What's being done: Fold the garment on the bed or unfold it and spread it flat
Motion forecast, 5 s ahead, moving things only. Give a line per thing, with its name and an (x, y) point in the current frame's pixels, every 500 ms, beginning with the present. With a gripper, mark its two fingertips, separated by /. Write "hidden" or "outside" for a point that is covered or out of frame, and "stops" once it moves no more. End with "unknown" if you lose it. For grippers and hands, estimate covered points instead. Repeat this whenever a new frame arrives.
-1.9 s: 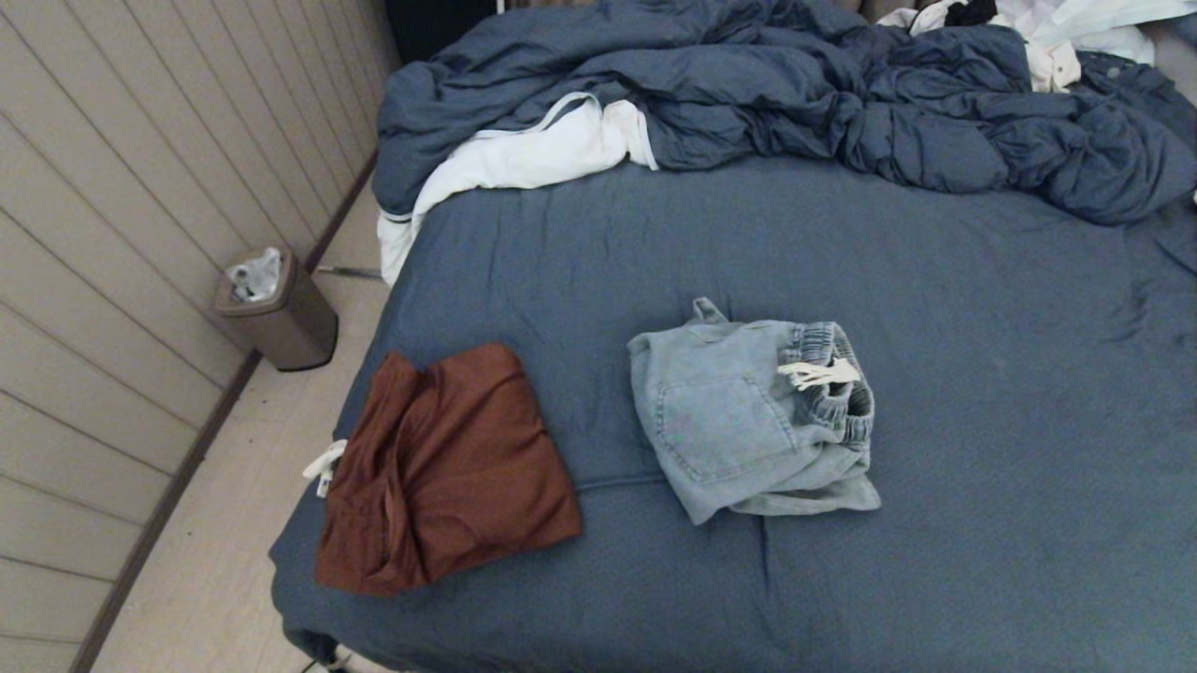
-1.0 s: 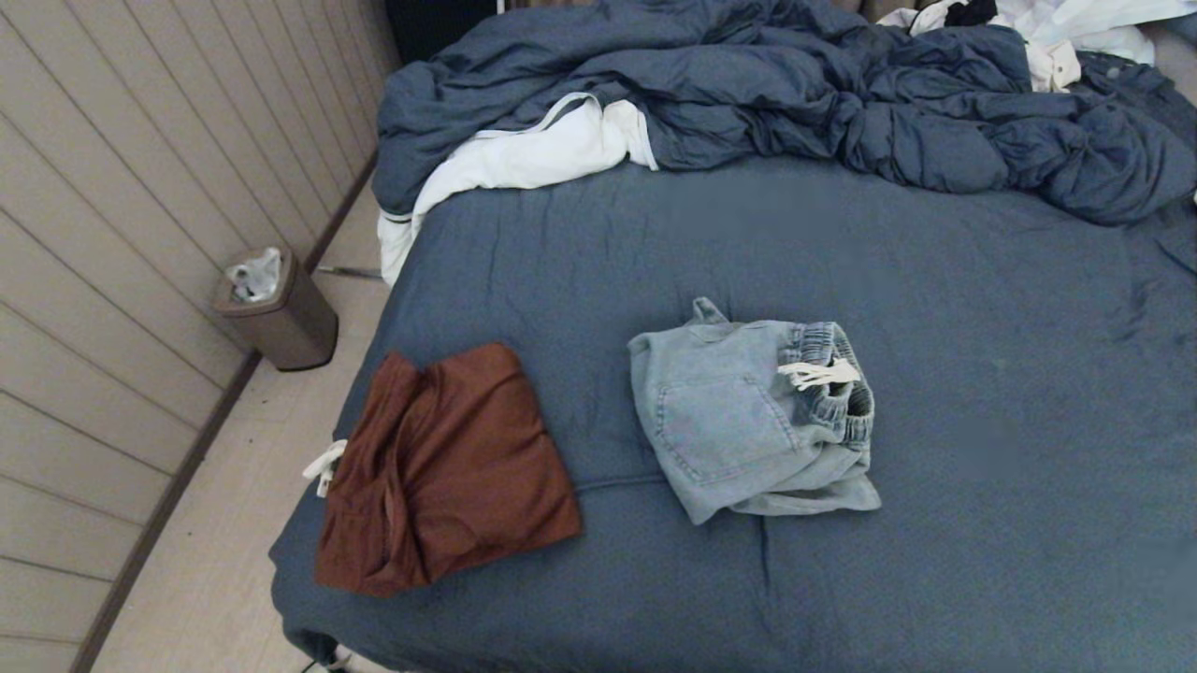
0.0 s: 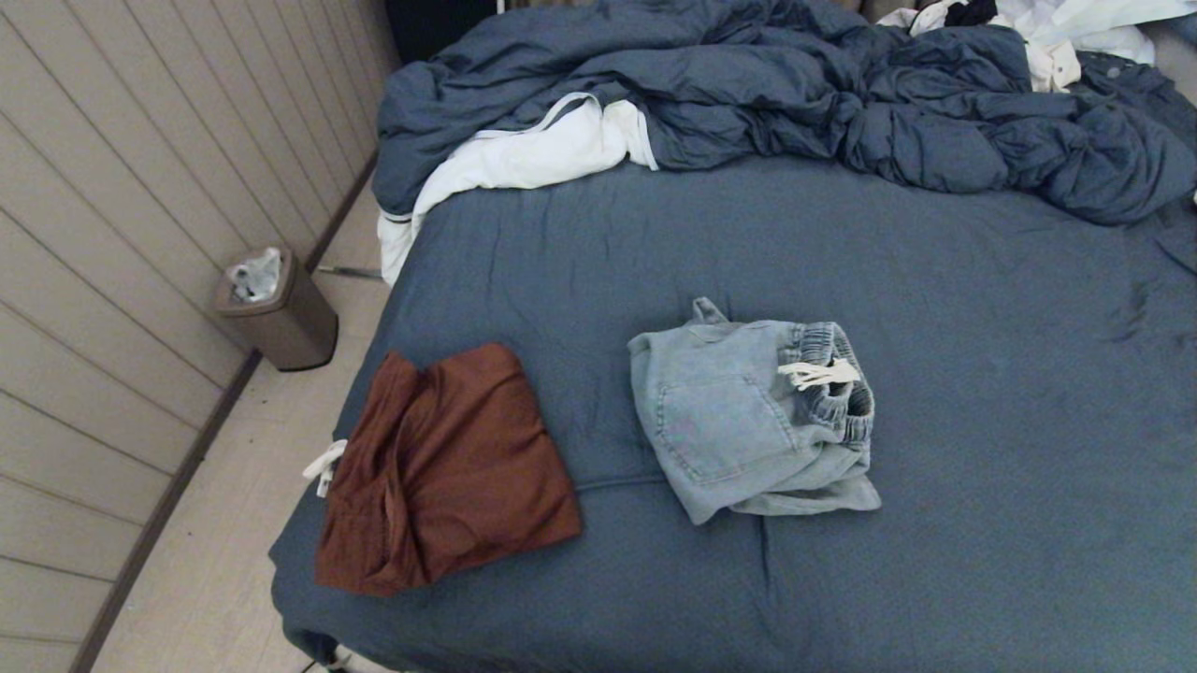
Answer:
robot's right gripper: outside outside outside outside outside outside (1113, 517)/(1116, 516) (836, 325)/(839, 326) (696, 330)/(699, 330) (657, 360)/(660, 360) (631, 364)/(633, 364)

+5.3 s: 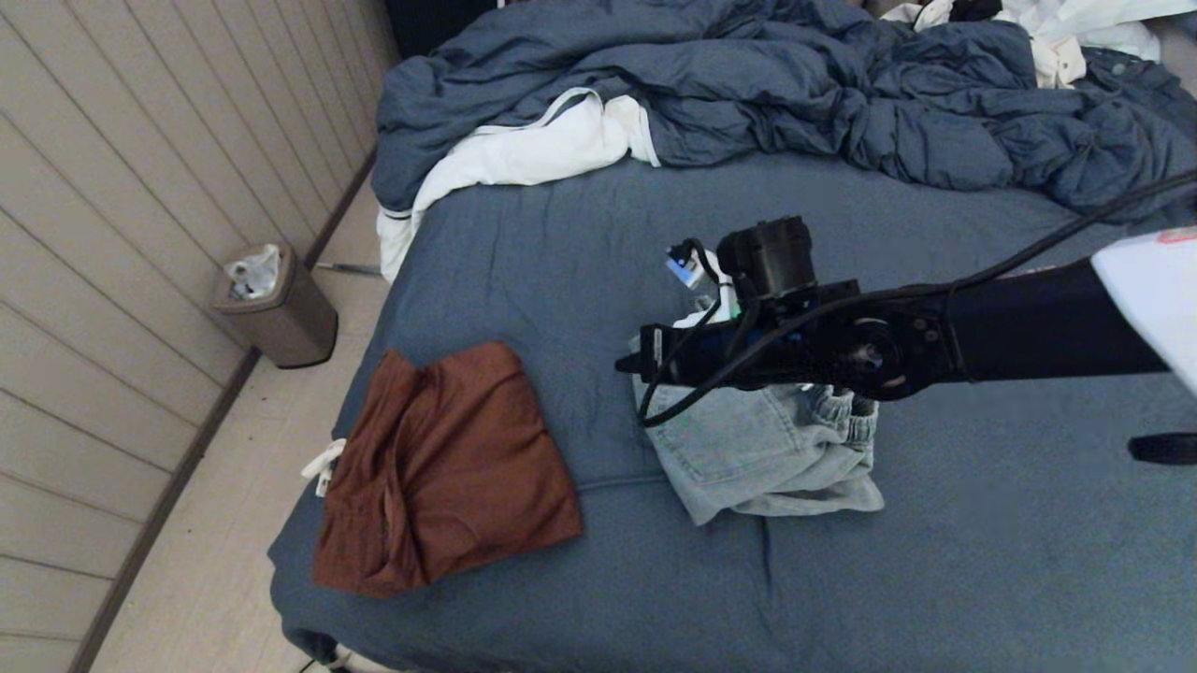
rust-brown shorts: (449, 473) (449, 473) (448, 473) (447, 473) (456, 470) (466, 466) (490, 459) (538, 450) (559, 448) stops
robot's right gripper: (623, 362)/(625, 362) (600, 372)/(621, 372) (535, 435)/(585, 424) (518, 481)/(578, 457) (490, 469)/(554, 447) (529, 464)/(538, 461) (572, 447)/(577, 446) (622, 444)/(628, 442) (640, 439)/(646, 438) (639, 439)/(644, 437) (621, 431)/(663, 422)

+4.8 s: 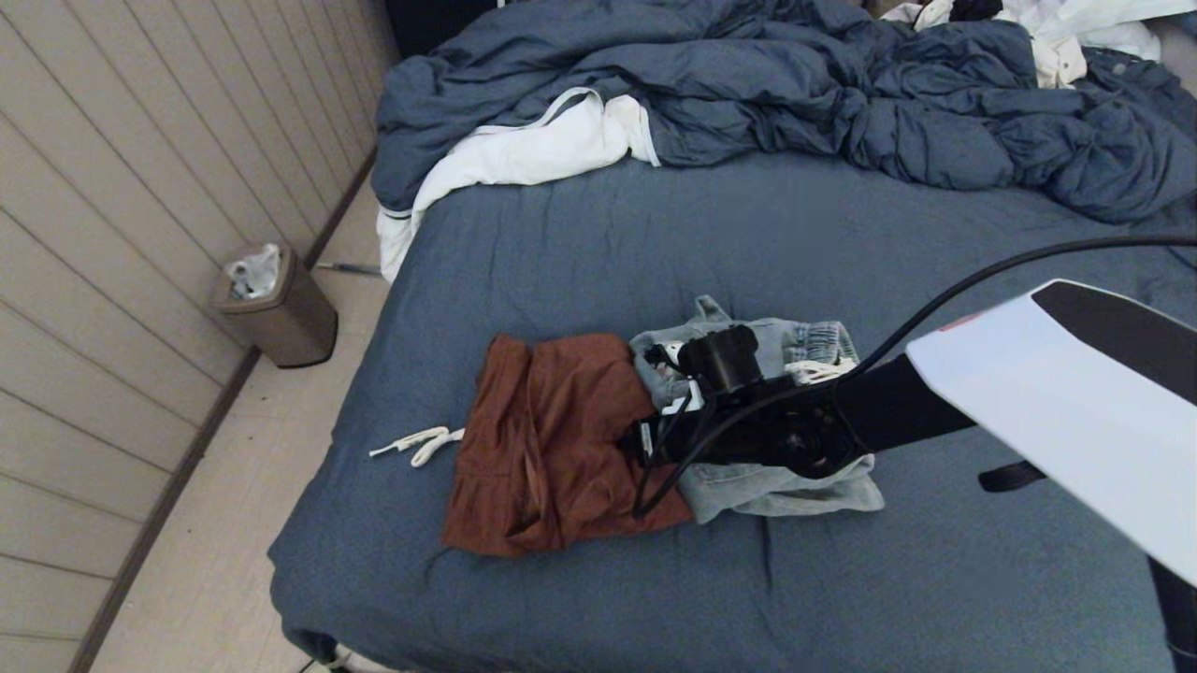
robot's right gripper: (625, 440)/(656, 433) (623, 395)/(665, 388) (573, 411)/(575, 411) (522, 452)/(524, 451) (475, 475)/(477, 474) (532, 404)/(535, 403) (854, 344)/(858, 343) outside outside outside outside

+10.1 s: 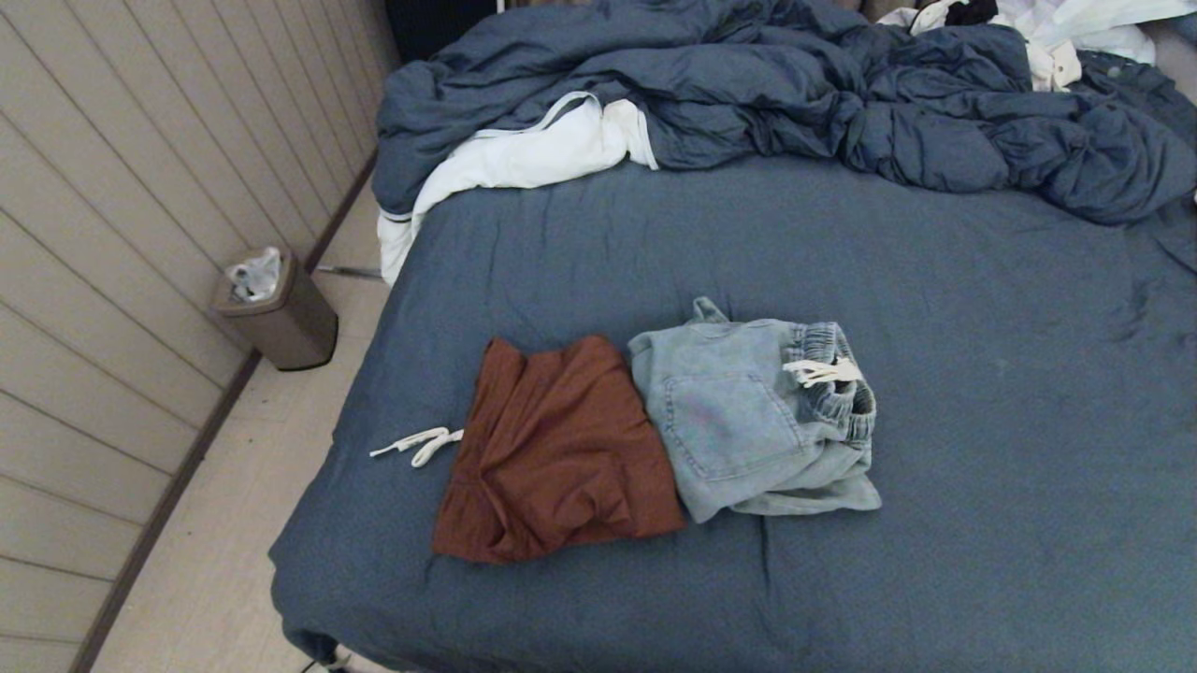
robot's left gripper: outside outside outside outside outside outside outside outside outside (178, 443)/(180, 442) (397, 420)/(398, 420)
robot's right gripper: outside outside outside outside outside outside outside outside outside (982, 406)/(985, 406) (739, 415)/(741, 414)

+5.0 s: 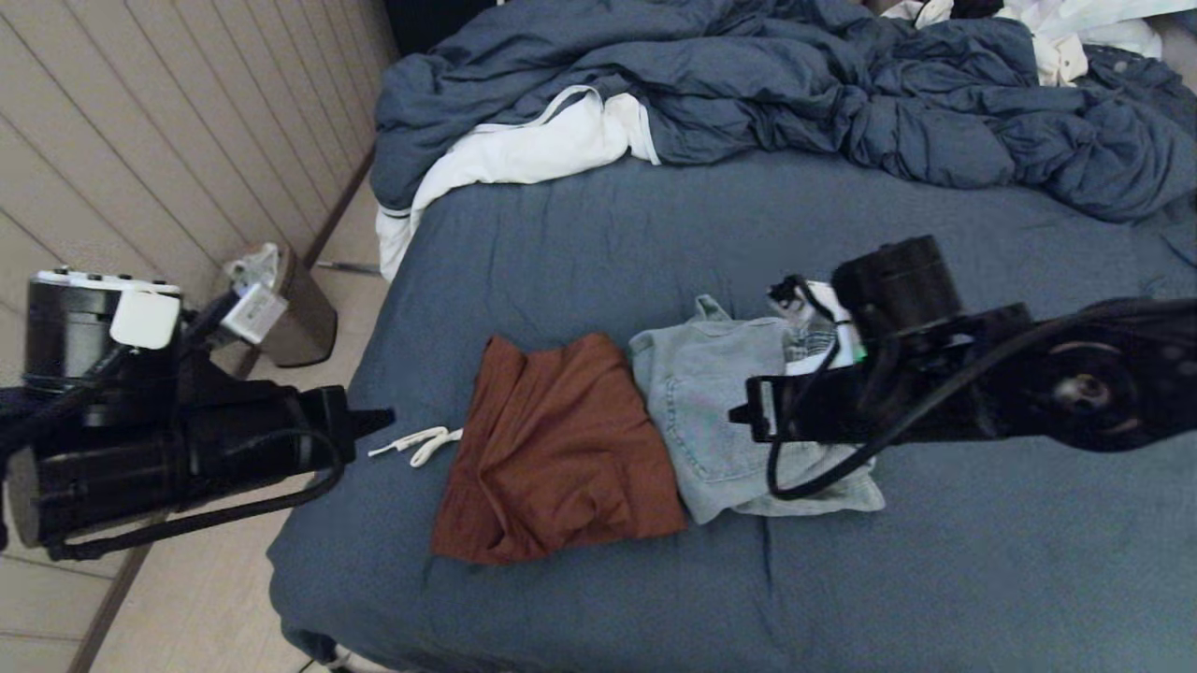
rust-brown shorts: (557, 452) (557, 452) (557, 452) (557, 452) (557, 452) (557, 452) (565, 444) (596, 431) (628, 421) (650, 417) (658, 417)
robot's left gripper: (397, 420)/(398, 420) (419, 440)/(420, 439) (389, 433)/(391, 433) (380, 435)/(382, 434) (381, 441)/(383, 440) (383, 444)/(385, 444) (387, 448)/(389, 447) (398, 452)/(400, 451) (423, 472)/(425, 472) stops
robot's right gripper: (739, 415)/(741, 414) (642, 457)/(645, 457) (556, 447)/(558, 446) (495, 475)/(530, 457) (473, 499)/(536, 463) (491, 499)/(529, 475) (520, 440)/(524, 439) (670, 345)/(674, 344) (792, 349)/(796, 349) (837, 353)/(842, 353) (823, 333)/(875, 333)

